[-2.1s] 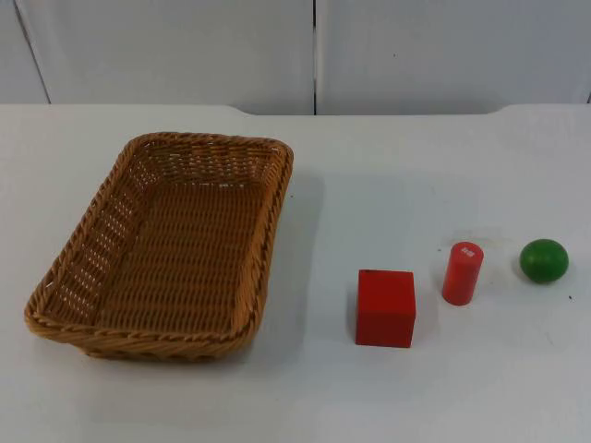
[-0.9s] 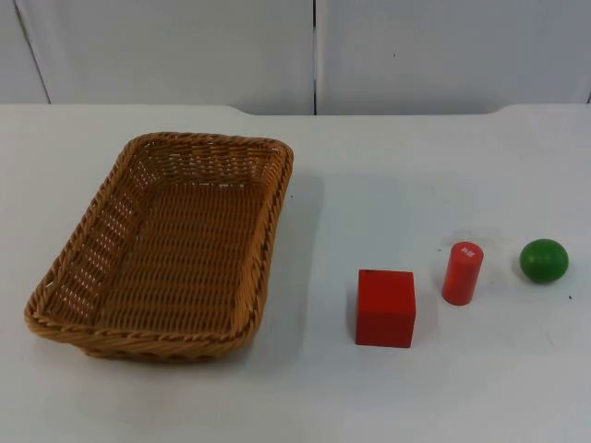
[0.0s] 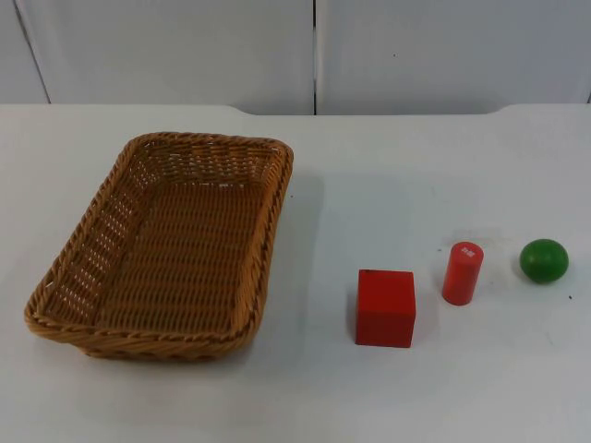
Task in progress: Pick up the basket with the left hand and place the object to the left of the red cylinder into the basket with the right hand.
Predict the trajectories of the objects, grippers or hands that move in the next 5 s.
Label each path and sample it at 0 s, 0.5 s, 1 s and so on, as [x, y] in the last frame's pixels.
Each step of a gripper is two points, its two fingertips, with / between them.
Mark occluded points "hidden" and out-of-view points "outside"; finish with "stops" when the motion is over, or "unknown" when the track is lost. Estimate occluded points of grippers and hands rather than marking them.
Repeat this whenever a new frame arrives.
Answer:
left gripper: outside outside [18, 96]/[0, 103] [62, 104]/[0, 112] [97, 125]/[13, 134] [128, 157]/[34, 165] [132, 170]/[46, 182] [126, 182]/[43, 192] [141, 220]/[60, 228] [146, 229]/[64, 235] [155, 240]/[71, 238]

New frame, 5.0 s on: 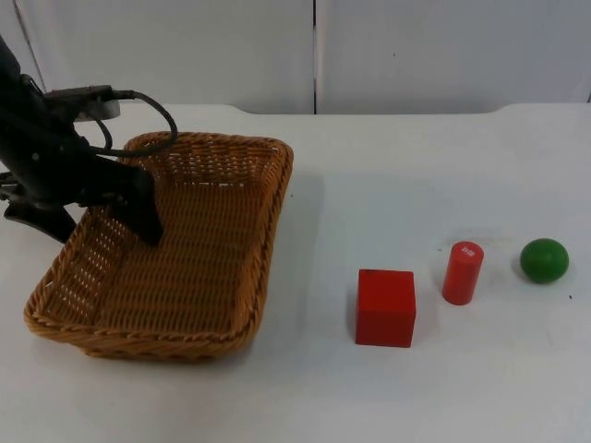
brown wicker basket: [169, 246] [169, 246] [169, 246] [170, 248] [170, 245] [167, 231] [156, 195] [146, 204] [143, 211] [136, 297] [132, 296]
left gripper: [155, 240]/[71, 238] [141, 242]/[81, 237] [126, 244]/[91, 236] [119, 244]/[95, 234] [116, 237]/[92, 226] [110, 218]/[84, 207] [91, 181]/[62, 171] [69, 187]/[40, 176] [61, 192]/[29, 182] [26, 279]/[0, 266] [14, 274]/[0, 261]

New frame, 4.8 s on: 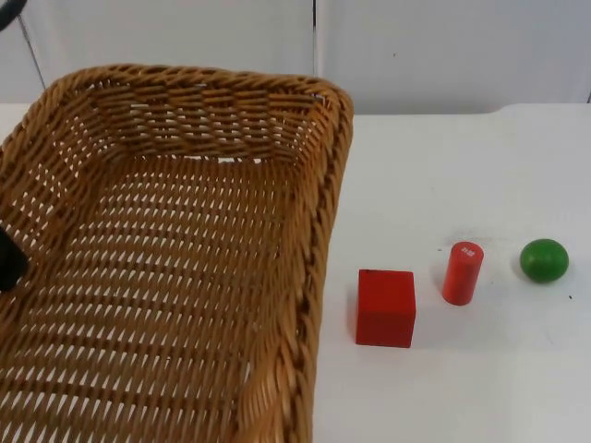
brown wicker basket: [133, 299] [130, 293] [129, 288] stops
left gripper: [15, 277]/[0, 264] [12, 270]/[0, 258] [13, 267]/[0, 254] stops
right gripper: outside outside outside outside outside outside outside [525, 177]/[564, 84] [433, 292]/[444, 187] [412, 323]/[406, 222] [386, 361]/[378, 265]

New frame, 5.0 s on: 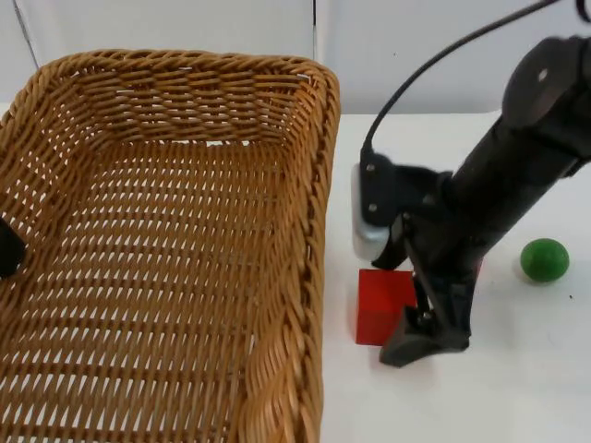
red cube: [385, 308] [385, 308] [384, 307] [384, 277] [390, 199] [445, 182] [489, 57] [531, 12] [492, 0] [366, 24] [178, 86]
right gripper: [386, 360]/[378, 264] [382, 365]/[377, 273] [381, 346]/[379, 279] [379, 304]/[380, 252] [385, 229]/[387, 174] [442, 214]/[437, 156] [480, 90]/[476, 35] [524, 19]/[512, 7] outside outside [153, 118]/[190, 61]

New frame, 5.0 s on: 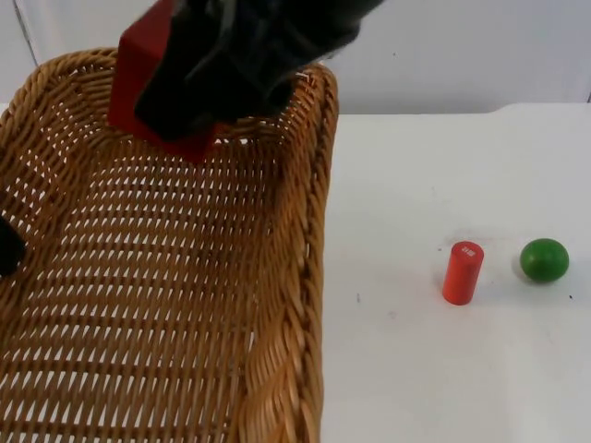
brown wicker basket: [128, 284] [127, 284] [126, 287] [122, 293] [119, 298] [118, 300] [113, 295] [121, 296] [151, 305] [176, 285] [195, 249]
red cube: [172, 90] [178, 168] [162, 192] [160, 194] [159, 196] [158, 198] [155, 196] [166, 201] [198, 224] [223, 224] [231, 202]
left gripper: [14, 261]/[0, 248] [14, 260]/[0, 247] [12, 262]/[0, 249] [9, 264]/[0, 251] [6, 266]/[0, 253] [6, 266]/[0, 253] [3, 260]/[0, 247] [21, 261]/[7, 248] [71, 279]/[40, 266] [117, 269]/[89, 257] [140, 240]/[115, 231]
right gripper: [147, 121]/[185, 64] [153, 206]/[186, 144] [124, 224]/[198, 135] [135, 108]/[213, 51] [141, 38]/[222, 0] outside outside outside outside outside outside

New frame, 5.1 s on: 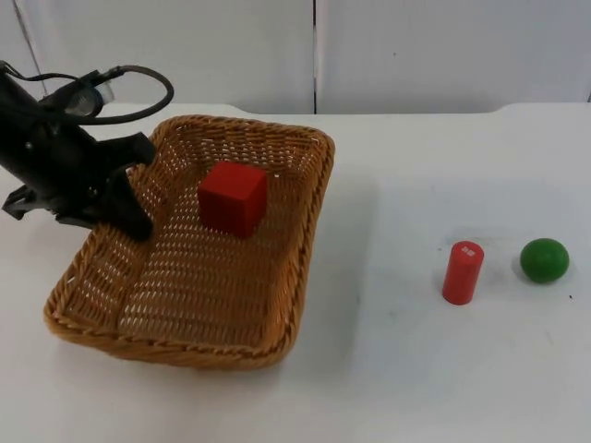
red cube: [233, 198] [220, 197] [221, 201] stops
left gripper: [144, 235]/[119, 227] [137, 234]/[113, 227] [139, 237]/[115, 231] [140, 239]/[116, 234] [149, 230]/[112, 232] [166, 186]/[84, 217] [109, 165]/[15, 191] [72, 188]/[0, 215] [30, 191]/[0, 220] outside outside

